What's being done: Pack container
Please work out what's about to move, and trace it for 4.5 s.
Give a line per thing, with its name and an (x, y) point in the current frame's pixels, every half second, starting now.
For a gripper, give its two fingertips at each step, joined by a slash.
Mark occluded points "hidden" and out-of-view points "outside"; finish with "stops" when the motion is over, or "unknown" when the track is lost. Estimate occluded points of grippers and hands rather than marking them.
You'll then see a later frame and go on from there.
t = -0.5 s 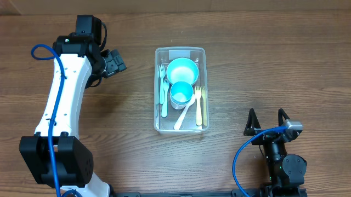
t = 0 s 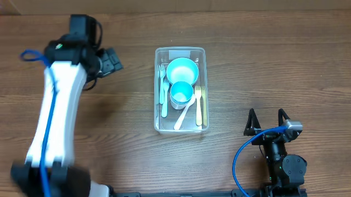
robot's left gripper: (86, 78)/(113, 64) (14, 184)/(55, 171) (39, 162)/(73, 148) (78, 121)/(102, 111) (81, 118)/(111, 114) (84, 116)/(115, 116) stops

